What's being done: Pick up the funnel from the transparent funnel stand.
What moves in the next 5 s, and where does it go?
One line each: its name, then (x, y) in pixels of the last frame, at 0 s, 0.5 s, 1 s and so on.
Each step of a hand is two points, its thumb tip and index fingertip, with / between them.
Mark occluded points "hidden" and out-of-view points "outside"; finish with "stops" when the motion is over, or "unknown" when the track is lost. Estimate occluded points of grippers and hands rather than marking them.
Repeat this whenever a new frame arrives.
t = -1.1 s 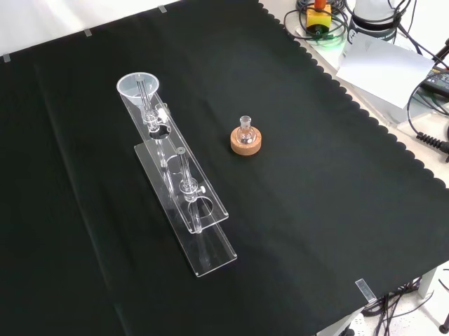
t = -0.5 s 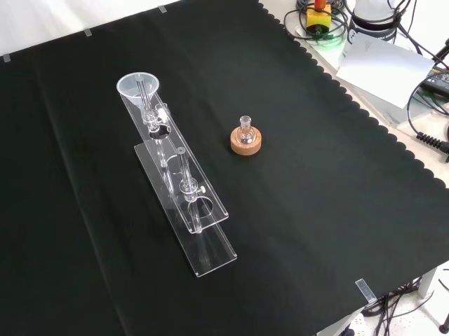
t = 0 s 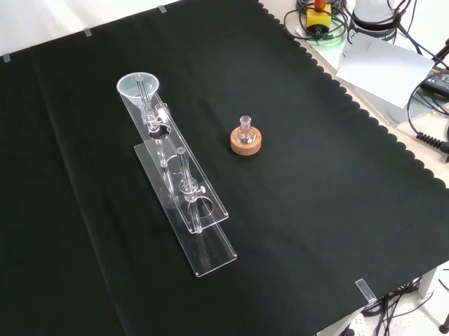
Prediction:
robot hand: outside outside outside (173, 25)/(129, 17) (170, 44)/(118, 32) (170, 63)/(110, 52) (168, 75)/(105, 69) (168, 81)/(103, 76) (166, 85)/(100, 82) (165, 87)/(99, 85) (166, 88)/(100, 87)

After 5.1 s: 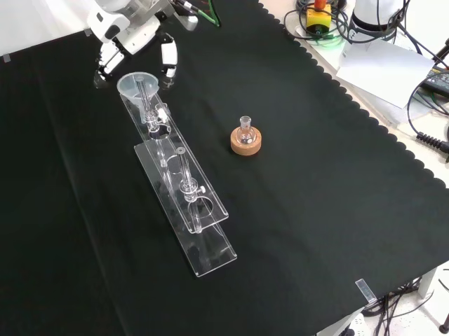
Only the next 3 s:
translucent plastic funnel: (139, 91) (139, 91) (139, 91) (139, 91) (139, 91) (136, 75) (140, 50)
robot hand: (166, 88)/(100, 87) (169, 87)/(103, 87) (170, 91)/(104, 92) (169, 93)/(106, 94) (168, 93)/(110, 95) (165, 81)/(106, 78) (170, 60)/(109, 53)

